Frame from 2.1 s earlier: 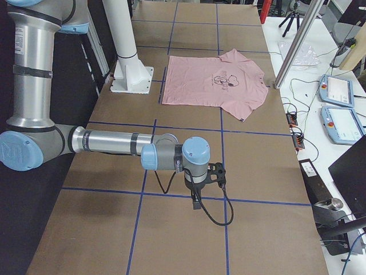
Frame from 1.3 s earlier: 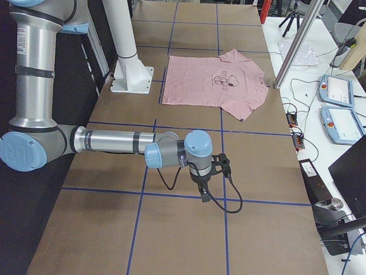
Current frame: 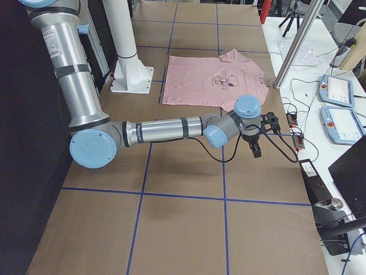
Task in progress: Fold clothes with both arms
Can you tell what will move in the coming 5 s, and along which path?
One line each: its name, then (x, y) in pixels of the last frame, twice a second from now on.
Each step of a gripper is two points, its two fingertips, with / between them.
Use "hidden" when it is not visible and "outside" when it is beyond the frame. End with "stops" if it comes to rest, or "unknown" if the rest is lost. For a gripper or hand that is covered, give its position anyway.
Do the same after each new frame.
robot's left gripper: outside outside/(231, 4) (235, 4)/(230, 8) stops
robot's right gripper: (249, 138)/(256, 155) (249, 112)/(253, 125) (248, 107)/(250, 118) (245, 112)/(245, 120) (244, 115)/(245, 122) (244, 116)/(244, 122) (242, 116)/(243, 123) (243, 119)/(243, 120) (244, 107)/(244, 108) (242, 90)/(242, 90) (241, 85)/(241, 85)

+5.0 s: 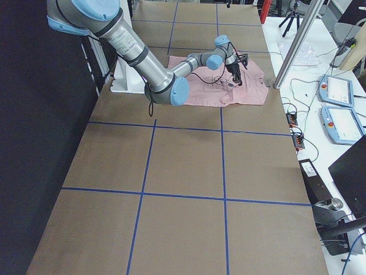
robot's left gripper: (234, 5)/(229, 9) (234, 9)/(229, 14) (236, 23)/(233, 28) (238, 37)/(237, 42) (237, 45)/(237, 49) (236, 47)/(236, 51) (234, 50)/(234, 53) (234, 52)/(234, 52) (236, 49)/(236, 49) (235, 53)/(235, 53) (236, 60)/(236, 60)
robot's right gripper: (241, 85)/(241, 85) (244, 78)/(244, 86) (254, 85)/(258, 96) (253, 98)/(260, 111) (252, 99)/(259, 112) stops

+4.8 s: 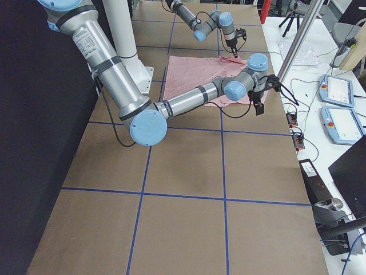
robot's left gripper: (236, 58)/(236, 58) (235, 58)/(236, 61) (227, 48)/(226, 54) (210, 44)/(209, 49) (190, 46)/(189, 50) (176, 54)/(176, 58) (174, 57)/(174, 60) stops
robot's right gripper: (251, 101)/(258, 114) (251, 99)/(258, 112) (243, 88)/(248, 101) (207, 81)/(208, 94) (176, 82)/(173, 94) (166, 84)/(163, 95) (166, 84)/(163, 96) (166, 84)/(163, 96) (166, 85)/(163, 96) (166, 87)/(163, 98) (168, 96)/(164, 105)

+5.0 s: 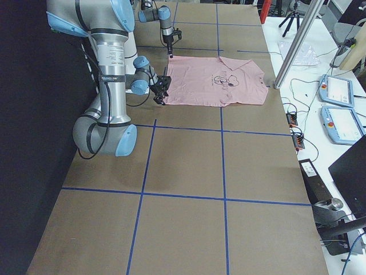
pink T-shirt: (216, 82) (216, 82) (216, 82) (216, 82) (216, 82) (211, 80) (201, 77) (203, 80) (207, 81) (211, 82) (216, 83)
robot's left gripper: (172, 59)/(172, 59) (172, 59)/(172, 59) (172, 59)/(172, 59) (172, 59)/(172, 59) (172, 59)/(172, 59) (170, 56)/(170, 56) (166, 35)/(166, 35) (173, 32)/(173, 33) (191, 39)/(191, 39) (209, 40)/(209, 41) (222, 49)/(222, 50)
robot's right gripper: (168, 96)/(164, 105) (167, 97)/(164, 104) (167, 99)/(164, 105) (166, 100)/(164, 105) (166, 102)/(166, 102) (166, 95)/(166, 95) (160, 75)/(160, 75) (165, 71)/(165, 71) (193, 76)/(193, 76) (216, 84)/(216, 84) (236, 93)/(236, 93)

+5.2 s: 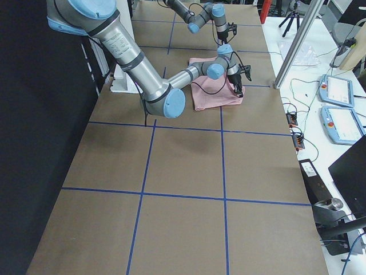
pink T-shirt: (217, 84) (217, 84) (216, 84) (216, 84) (216, 84) (216, 84) (218, 78) (220, 72) (226, 70) (231, 68) (233, 66)
robot's left gripper: (226, 52)/(226, 53) (231, 47)/(229, 52) (217, 43)/(215, 49) (198, 54)/(197, 59) (193, 59)/(193, 63) (191, 62)/(191, 62) (199, 54)/(199, 54) (225, 44)/(225, 44) (249, 45)/(249, 45) (251, 42)/(251, 45) (251, 35)/(248, 42)
robot's right gripper: (241, 97)/(241, 97) (245, 96)/(245, 102) (242, 90)/(243, 100) (241, 90)/(242, 100) (241, 90)/(242, 100) (241, 90)/(242, 101) (241, 90)/(242, 100) (241, 90)/(242, 100) (241, 89)/(242, 99) (241, 84)/(240, 95) (233, 73)/(231, 81)

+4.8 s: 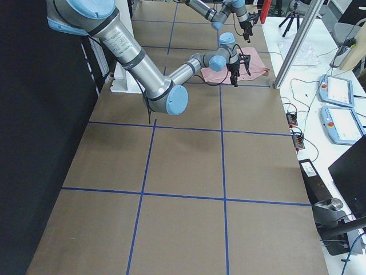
pink T-shirt: (233, 66) (232, 66) (232, 66) (232, 66) (232, 66) (232, 66) (232, 67) (232, 67) (222, 74) (215, 77) (209, 79)
robot's left gripper: (251, 38)/(249, 44) (251, 35)/(248, 42) (251, 35)/(248, 42) (250, 35)/(247, 42) (250, 35)/(247, 42) (250, 35)/(247, 42) (250, 35)/(247, 42) (250, 35)/(247, 42) (250, 35)/(247, 42) (250, 36)/(247, 42) (237, 44)/(235, 49)
robot's right gripper: (238, 77)/(236, 87) (227, 71)/(225, 78) (219, 72)/(218, 77) (217, 76)/(216, 80) (216, 77)/(214, 81) (215, 78)/(213, 82) (215, 80)/(214, 81) (213, 79)/(213, 79) (202, 86)/(201, 86) (182, 86)/(182, 86) (178, 85)/(178, 85)

